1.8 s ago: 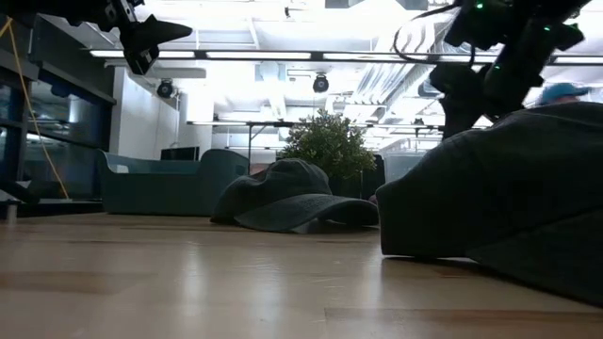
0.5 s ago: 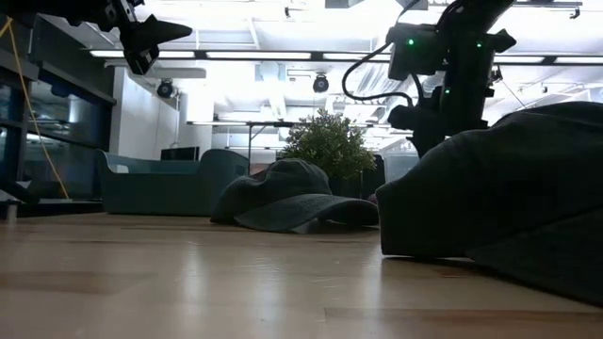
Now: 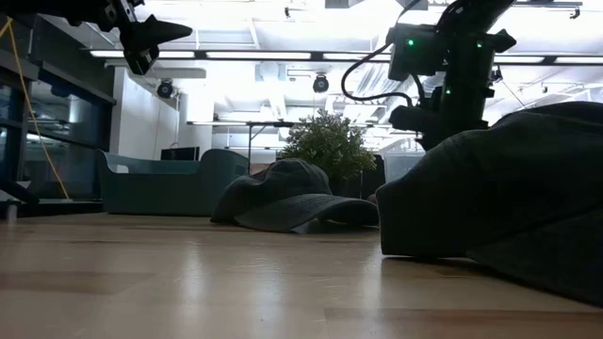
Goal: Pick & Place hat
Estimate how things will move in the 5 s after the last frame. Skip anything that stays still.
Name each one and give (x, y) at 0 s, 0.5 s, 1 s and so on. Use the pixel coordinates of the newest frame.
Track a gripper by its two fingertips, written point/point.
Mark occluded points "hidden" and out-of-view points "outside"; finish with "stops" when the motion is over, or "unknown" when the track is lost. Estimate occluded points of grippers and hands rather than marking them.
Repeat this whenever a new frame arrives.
maroon baseball cap: (435, 198) (435, 198) (437, 163) (438, 129) (429, 99) (411, 73) (394, 47) (387, 41) (385, 40) (389, 40) (390, 38)
robot's left gripper: (189, 28)/outside (189, 28)/outside (189, 28)/outside (189, 28)/outside (189, 28)/outside (189, 28)/outside (189, 28)/outside (190, 28)/outside (192, 40)/(193, 6) (200, 44)/(204, 12) (226, 36)/outside
robot's right gripper: (438, 191)/(448, 192) (443, 192)/(444, 192) (439, 173)/(439, 174) (438, 113)/(438, 113) (427, 71)/(427, 71) (389, 3)/(389, 3) (384, 10)/(384, 10) (381, 16)/(381, 16) (381, 15)/(381, 15) (382, 12)/(382, 12) (384, 7)/(384, 7)

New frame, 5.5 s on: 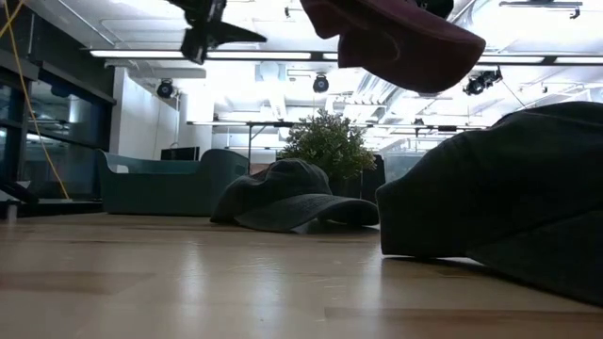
maroon baseball cap: (390, 35) (388, 37) (387, 40) (384, 39) (381, 38) (381, 37) (381, 38) (382, 39) (357, 47) (342, 45) (333, 37)
robot's left gripper: (263, 37)/outside (292, 51)/(308, 10) (308, 37)/outside (313, 32)/outside (315, 24)/outside (321, 5)/outside (333, 9)/outside outside outside outside outside
robot's right gripper: outside (384, 4)/(384, 4) (382, 13)/(382, 13) (373, 10)/(373, 10) (372, 8)/(372, 8) (372, 7)/(372, 7) (371, 6)/(371, 6) (372, 7)/(372, 7) (373, 2)/(370, 15) (386, 3)/(382, 28) (416, 42)/(415, 50)

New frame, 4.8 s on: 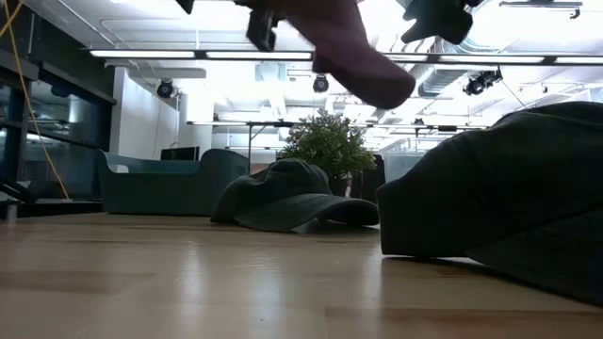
maroon baseball cap: (344, 39) (316, 35) (289, 32) (261, 28) (260, 31) (233, 23) (209, 27) (188, 34) (184, 57) (185, 83) (182, 108)
robot's left gripper: outside outside outside outside outside outside outside outside (195, 21)/(195, 21) (200, 55)/(200, 55) (197, 80)/(197, 80)
robot's right gripper: (406, 23)/(404, 40) (425, 60)/(425, 60) (426, 103)/(426, 103) (437, 79)/(437, 79) (446, 85)/(446, 85) (448, 98)/(448, 98) (447, 79)/(447, 79) stops

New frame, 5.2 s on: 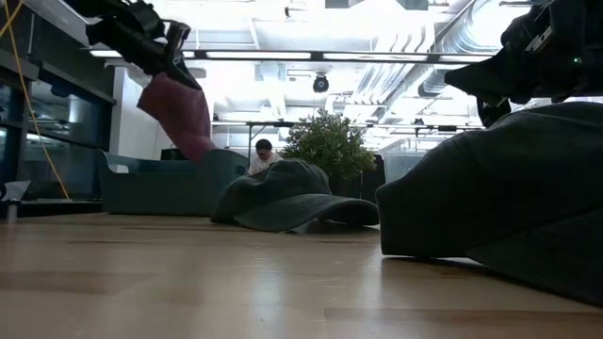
maroon baseball cap: (181, 118) (177, 136) (185, 141) (178, 150) (168, 155) (167, 157) (170, 157) (167, 170) stops
robot's left gripper: (199, 90)/(199, 90) (201, 112)/(201, 112) (210, 119)/(210, 119) (199, 136)/(199, 136) (177, 146)/(177, 146) (176, 146)/(179, 146) (180, 137)/(194, 132) (179, 107)/(194, 101) (181, 105)/(182, 104) (163, 129)/(163, 129) (153, 150)/(153, 150)

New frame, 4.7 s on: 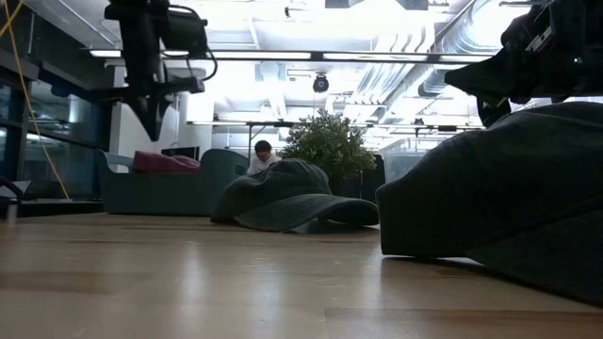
robot's left gripper: (156, 137)/(156, 137) (148, 158)/(148, 158) (138, 172)/(138, 172) (160, 157)/(160, 157) (173, 144)/(173, 144) (174, 172)/(174, 172) (181, 151)/(181, 151) (201, 93)/(201, 93) (213, 46)/(213, 46) (236, 67)/(236, 67) (238, 121)/(238, 121)

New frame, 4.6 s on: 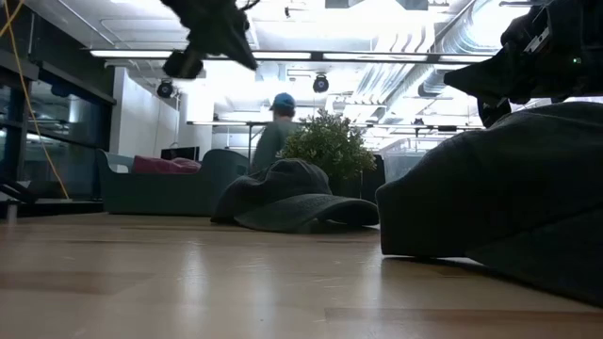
gray baseball cap: (292, 197) (292, 197) (292, 197) (292, 197) (292, 197) (292, 197) (292, 197) (305, 197) (316, 194) (326, 189) (324, 168)
robot's left gripper: (251, 65)/(251, 65) (232, 131)/(232, 131) (216, 153)/(219, 150) (215, 176)/(232, 156) (209, 186)/(223, 168) (219, 180)/(231, 163) (225, 194)/(235, 177) (253, 187)/(260, 166) (270, 177)/(274, 161) (282, 157)/(282, 157) (293, 125)/(293, 125)
robot's right gripper: (444, 76)/(444, 76) (444, 76)/(444, 76) (445, 76)/(445, 76) (445, 76)/(445, 76) (445, 76)/(445, 76) (448, 72)/(448, 72) (452, 68)/(452, 68) stops

